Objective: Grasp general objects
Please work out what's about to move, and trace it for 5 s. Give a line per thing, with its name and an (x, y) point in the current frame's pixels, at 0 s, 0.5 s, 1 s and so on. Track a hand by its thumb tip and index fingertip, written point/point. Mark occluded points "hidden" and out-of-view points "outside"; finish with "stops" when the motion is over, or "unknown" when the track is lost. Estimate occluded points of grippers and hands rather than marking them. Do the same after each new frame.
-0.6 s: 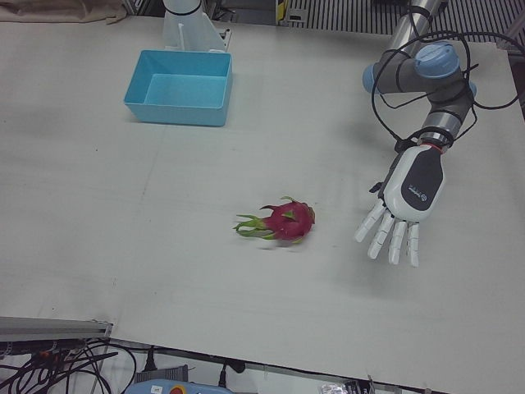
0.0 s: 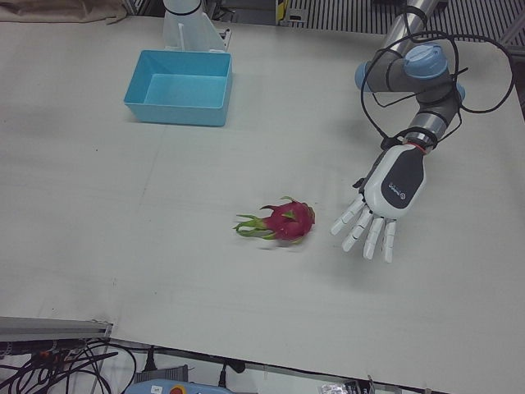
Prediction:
robot hand: (363, 192)/(333, 232) (338, 193)/(305, 234) (313, 194)/(276, 236) (293, 196)/(254, 238) (296, 197)/(259, 241) (297, 198)/(262, 245) (295, 199)/(262, 247) (292, 199)/(262, 249) (288, 199)/(264, 246) (282, 198)/(270, 240) (275, 196)/(272, 233)

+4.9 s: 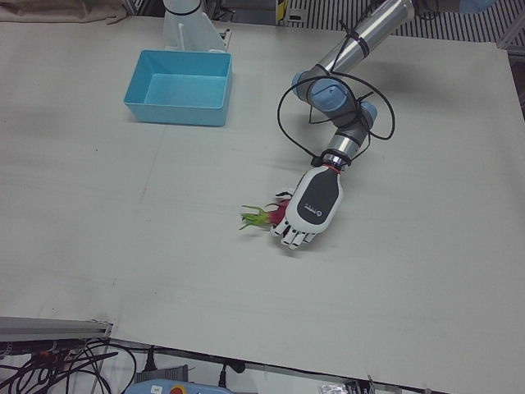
dragon fruit: (287, 216) (275, 206) (262, 196) (250, 186) (224, 166) (197, 147) (180, 122) (167, 98) (168, 80) (170, 62) (169, 48)
robot hand: (276, 197)/(274, 234) (266, 189)/(261, 224) (256, 181)/(248, 214) (246, 173)/(235, 205) (223, 151)/(206, 183) (200, 129)/(176, 162) (185, 106)/(158, 134) (173, 84)/(144, 107) (174, 66)/(146, 89) (175, 49)/(148, 70) (175, 35)/(147, 55)

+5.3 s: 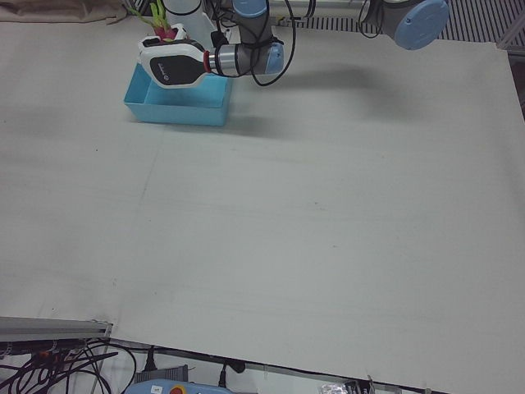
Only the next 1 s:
dragon fruit: (167, 41) (172, 64) (177, 86)
robot hand: (174, 29)/(145, 48) (176, 30)/(128, 52) (178, 31)/(111, 57)

